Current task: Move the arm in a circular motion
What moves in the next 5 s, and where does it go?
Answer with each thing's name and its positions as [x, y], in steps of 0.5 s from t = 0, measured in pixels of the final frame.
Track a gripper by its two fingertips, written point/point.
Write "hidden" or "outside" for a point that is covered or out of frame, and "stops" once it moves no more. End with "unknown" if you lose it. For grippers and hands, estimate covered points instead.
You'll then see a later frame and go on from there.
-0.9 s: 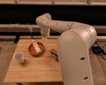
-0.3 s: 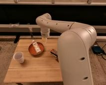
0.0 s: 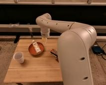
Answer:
robot gripper: [45, 44]/[46, 43] [45, 44]/[46, 43] [45, 44]/[46, 43] [50, 47]/[52, 47] [56, 50]/[58, 51] [55, 58]/[57, 58] [50, 68]/[52, 68] [38, 73]/[39, 73] [27, 70]/[29, 70] [23, 65]/[25, 65] [24, 55]/[25, 55]

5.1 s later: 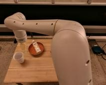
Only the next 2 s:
robot gripper: [24, 53]/[26, 53] [32, 50]/[34, 49] [41, 46]/[42, 46] [49, 43]/[50, 42] [50, 48]/[51, 47]

